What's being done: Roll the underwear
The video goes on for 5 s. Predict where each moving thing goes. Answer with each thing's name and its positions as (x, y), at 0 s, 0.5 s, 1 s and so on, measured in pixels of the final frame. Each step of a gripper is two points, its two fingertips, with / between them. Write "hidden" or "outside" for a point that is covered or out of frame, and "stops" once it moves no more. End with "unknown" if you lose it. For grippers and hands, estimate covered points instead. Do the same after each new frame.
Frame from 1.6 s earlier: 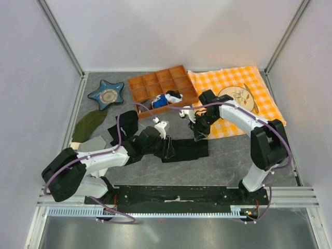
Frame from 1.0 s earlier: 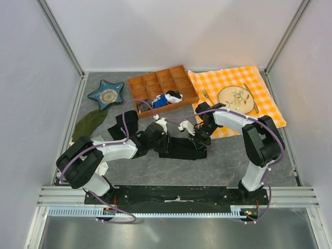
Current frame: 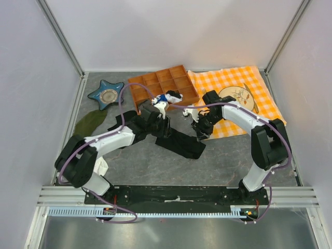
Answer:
black underwear: (181, 143) (182, 143) (183, 143) (182, 141) (181, 139) (181, 139) (181, 138) (182, 139) (183, 145) (184, 150) (186, 150)
robot's left gripper: (164, 131)/(171, 133) (174, 157)/(179, 162) (186, 151)/(191, 155) (189, 143)/(195, 146) (186, 140)/(191, 142) (186, 140)/(192, 143) (185, 140)/(192, 143) (173, 137)/(181, 141) (168, 164)/(173, 175) (179, 168)/(182, 182) (185, 164)/(188, 173)
robot's right gripper: (198, 140)/(199, 136) (196, 140)/(196, 140) (198, 144)/(198, 144) (200, 142)/(201, 140) (207, 144)/(205, 133) (204, 153)/(195, 142) (200, 147)/(193, 140) (195, 145)/(194, 144) (196, 162)/(195, 161) (192, 166)/(192, 165) (192, 168)/(191, 167)

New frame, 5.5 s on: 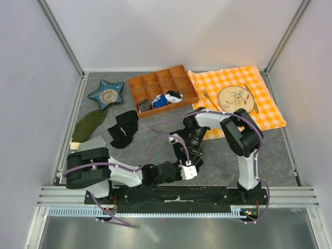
black underwear: (186, 150) (182, 144) (179, 141) (178, 141) (178, 145) (185, 157) (186, 157) (186, 157) (186, 155) (187, 152) (185, 150)
robot's left gripper: (187, 167)/(187, 167) (182, 166)/(182, 166) (182, 158)/(182, 158) (181, 158)/(181, 158) (172, 160)/(175, 161) (173, 173)/(176, 186) (181, 169)/(184, 184) (187, 169)/(188, 180) (188, 168)/(189, 173) (190, 167)/(190, 167) (185, 166)/(185, 166)
robot's right gripper: (192, 167)/(192, 166) (196, 155)/(194, 151) (196, 171)/(189, 159) (189, 161)/(184, 154) (186, 160)/(186, 160) (191, 173)/(191, 173) (190, 171)/(190, 171) (190, 171)/(190, 171) (191, 171)/(190, 170) (192, 156)/(191, 153) (204, 161)/(199, 153)

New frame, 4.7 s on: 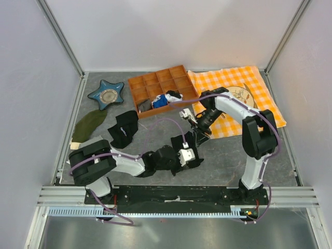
black underwear: (187, 150) (184, 149) (184, 149) (187, 154) (191, 160) (192, 161) (193, 160) (195, 156) (197, 153) (194, 153) (192, 161)
robot's left gripper: (188, 167)/(188, 167) (185, 165)/(185, 165) (185, 164)/(185, 164) (171, 163)/(174, 167) (174, 170)/(178, 183) (181, 168)/(183, 181) (191, 169)/(191, 170) (192, 166)/(192, 167) (196, 162)/(196, 163) (191, 161)/(193, 164) (176, 177)/(177, 188)
robot's right gripper: (196, 146)/(194, 142) (203, 171)/(196, 161) (193, 164)/(190, 159) (192, 166)/(191, 164) (196, 171)/(195, 170) (197, 172)/(196, 170) (197, 172)/(197, 171) (209, 148)/(208, 142) (209, 171)/(203, 157) (199, 160)/(198, 157) (197, 166)/(196, 164)

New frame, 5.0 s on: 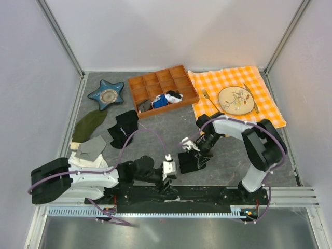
black underwear: (191, 161) (196, 164) (199, 161) (196, 157) (198, 157) (198, 158) (195, 157) (194, 140) (189, 99) (186, 93) (187, 92)
robot's left gripper: (177, 178)/(178, 190) (188, 166)/(190, 179) (192, 169)/(192, 169) (191, 165)/(191, 165) (192, 165)/(192, 165) (191, 164)/(191, 164) (180, 157)/(184, 159) (156, 138)/(168, 143) (133, 128)/(148, 135) (131, 131)/(146, 139) (132, 131)/(147, 139)
robot's right gripper: (197, 167)/(196, 164) (200, 169)/(199, 167) (205, 163)/(203, 159) (207, 162)/(203, 145) (199, 162)/(195, 148) (200, 160)/(198, 150) (197, 156)/(196, 155) (197, 147)/(197, 146) (191, 96)/(191, 95) (191, 92)/(191, 91) (189, 93)/(190, 93)

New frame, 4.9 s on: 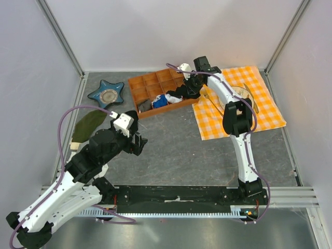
robot's right gripper: (190, 93)/(191, 92) (189, 95)/(190, 94) (188, 97)/(191, 93) (187, 96)/(190, 92) (189, 99)/(189, 99) (188, 100)/(191, 96) (185, 98)/(191, 91) (180, 92)/(188, 84) (183, 91)/(184, 91) (185, 92)/(185, 92) (185, 93)/(186, 93)

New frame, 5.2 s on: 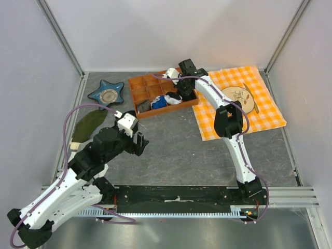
robot's right gripper: (185, 94)/(186, 93) (185, 95)/(186, 94) (185, 95)/(186, 93) (186, 98)/(190, 92) (186, 98)/(192, 91) (183, 93)/(189, 86) (182, 92)/(187, 87) (185, 91)/(185, 91) (185, 93)/(185, 93) (185, 94)/(185, 94) (187, 94)/(187, 94)

